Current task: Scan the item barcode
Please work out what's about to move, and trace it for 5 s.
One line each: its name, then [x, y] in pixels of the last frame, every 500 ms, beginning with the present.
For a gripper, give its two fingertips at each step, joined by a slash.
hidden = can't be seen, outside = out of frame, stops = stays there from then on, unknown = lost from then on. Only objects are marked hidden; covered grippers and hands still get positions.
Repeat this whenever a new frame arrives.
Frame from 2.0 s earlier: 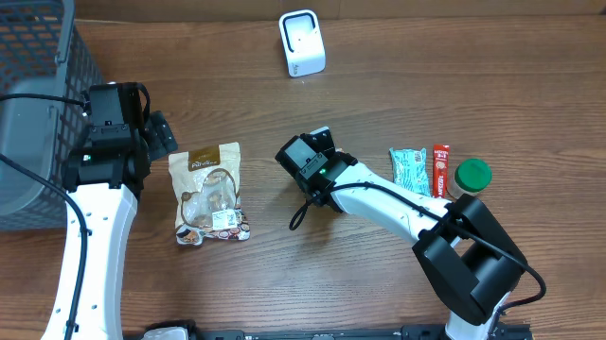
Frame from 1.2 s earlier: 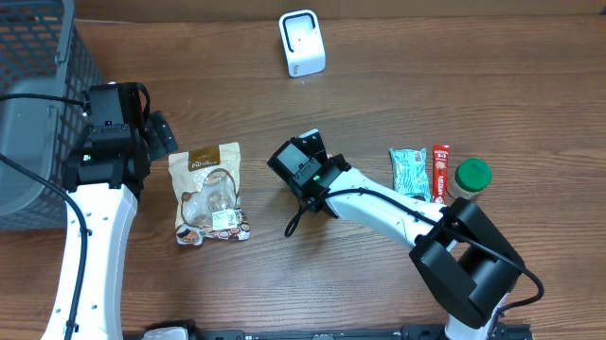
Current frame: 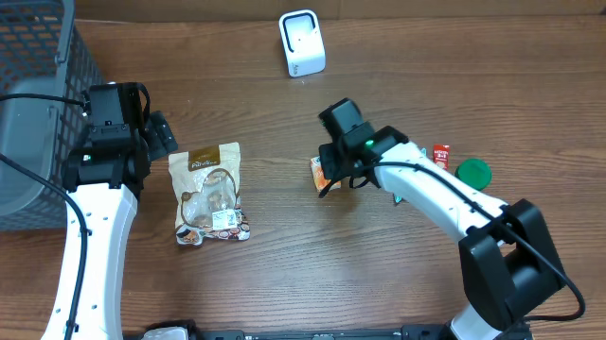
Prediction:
small orange packet: [325, 174] [321, 174] [315, 174] [306, 175] [305, 175] [300, 178] stops
robot's right gripper: [326, 162]/[344, 159] [332, 166]/[344, 166] [309, 173]/[320, 173] [310, 171]/[322, 171] [310, 177]/[311, 177] [302, 181]/[309, 182] [296, 174]/[308, 174] [299, 178]/[313, 178] [299, 182]/[311, 182] [300, 176]/[312, 176] [299, 182]/[309, 182]

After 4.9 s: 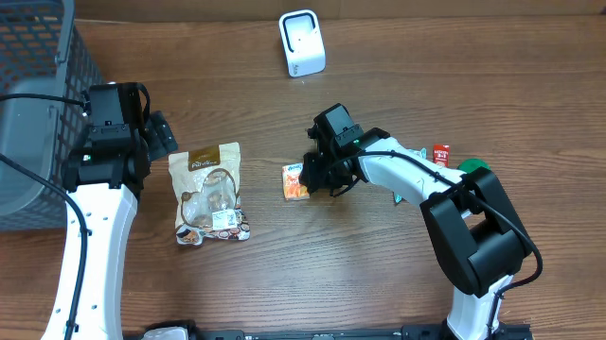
small orange packet: [295, 181] [302, 181] [311, 129] hidden hidden hidden [301, 13] hidden [404, 129] [418, 163] [424, 179]
robot's right gripper: [300, 181]/[310, 181] [310, 179]/[310, 179] [322, 129]/[322, 129] outside outside [296, 5]/[296, 5] [310, 19]/[310, 19] [308, 30]/[308, 30] [408, 100]/[408, 100] [421, 168]/[421, 168] [394, 154]/[422, 159]

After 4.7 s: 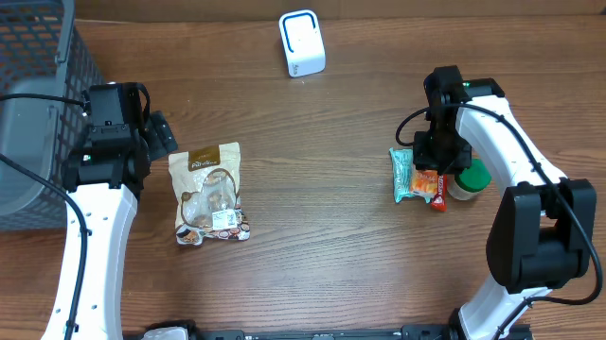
beige and brown snack pouch: [208, 194] [208, 194] [208, 194] [208, 194] [208, 194] [208, 194] [208, 194] [225, 199] [252, 207] stops
robot's left gripper: [104, 154]/[154, 132] [104, 154]/[154, 132] [104, 154]/[154, 132] [104, 154]/[154, 132] [104, 154]/[154, 132] [151, 167]/[190, 151] [169, 187]/[179, 182] [183, 188]/[188, 185] [249, 176]/[256, 174] [197, 206]/[225, 194] [203, 231]/[226, 218]
robot's right gripper: [421, 170]/[440, 171] [345, 146]/[374, 151] [237, 188]/[275, 173] [237, 188]/[275, 173] [237, 188]/[275, 173] [248, 187]/[288, 175] [288, 156]/[328, 157] [287, 153]/[326, 153] stops

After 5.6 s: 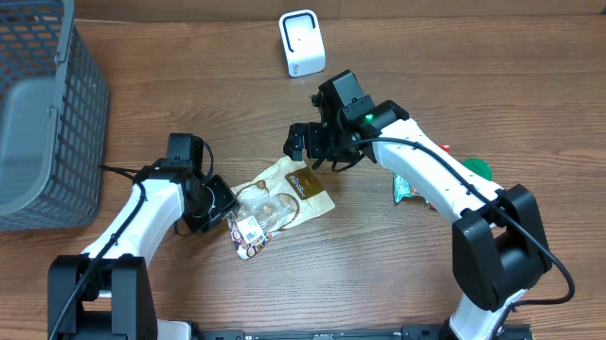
beige and brown snack pouch: [276, 205] [280, 205] [277, 199] [278, 192] [279, 190] [280, 188] [283, 188] [285, 187] [286, 187] [286, 192] [285, 198]
robot's left gripper: [222, 218]/[236, 206] [232, 223]/[250, 211] [240, 219]/[250, 212] [224, 195]/[246, 183] [212, 201]/[238, 189] [220, 179]/[224, 177] [222, 184]/[224, 183] [227, 179]/[229, 179] [233, 176]/[235, 175] [239, 190]/[242, 189] [239, 191]/[242, 190]
robot's right gripper: [286, 151]/[325, 152] [286, 151]/[325, 152] [286, 151]/[325, 152] [284, 147]/[323, 148] [285, 168]/[316, 166] [292, 179]/[325, 176] [290, 178]/[325, 175] [291, 181]/[327, 178] [290, 180]/[327, 178] [293, 182]/[328, 182] [287, 187]/[319, 187]

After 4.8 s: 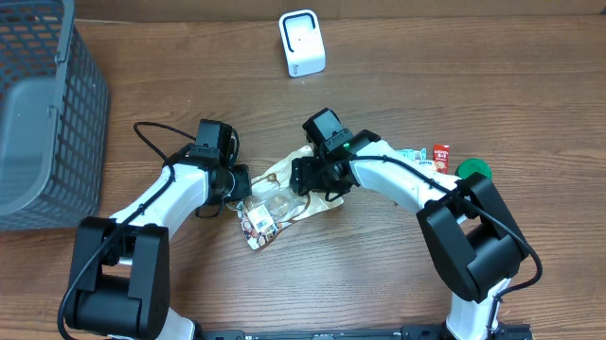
beige and brown snack pouch: [286, 195] [283, 201] [284, 202] [275, 207] [269, 207] [268, 206] [270, 202] [270, 201] [270, 202] [265, 201] [258, 201]
robot's left gripper: [239, 191]/[242, 190] [221, 184]/[244, 179] [228, 212]/[251, 206] [232, 213]/[249, 208] [213, 200]/[249, 189] [210, 229]/[243, 215] [219, 200]/[247, 187] [212, 216]/[242, 201] [221, 212]/[245, 199] stops
robot's right gripper: [291, 186]/[320, 186] [292, 174]/[330, 175] [299, 192]/[338, 192] [284, 201]/[324, 203] [279, 185]/[318, 189] [281, 184]/[320, 188] [282, 187]/[321, 191] [283, 188]/[322, 192] [295, 199]/[337, 199] [280, 202]/[318, 206] [264, 203]/[296, 212]

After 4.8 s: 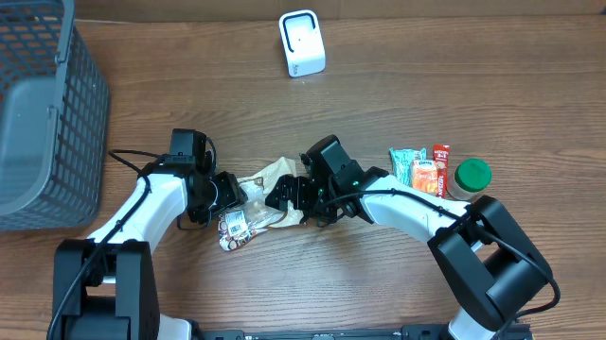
beige and brown snack pouch: [259, 201] [255, 201] [251, 200] [249, 202] [253, 200] [264, 179] [260, 83] hidden hidden hidden [284, 33]
robot's left gripper: [223, 210]/[243, 199] [223, 210]/[245, 199] [223, 210]/[245, 199] [221, 208]/[244, 197] [201, 164]/[231, 151] [145, 178]/[189, 160] [132, 179]/[177, 161] stops
robot's right gripper: [267, 204]/[301, 213] [267, 201]/[287, 208] [262, 200]/[279, 205] [265, 212]/[269, 213] [273, 206]/[278, 206] [291, 188]/[296, 188] [304, 96]/[310, 91] outside outside [314, 12]/[319, 7] [299, 46]/[303, 41]

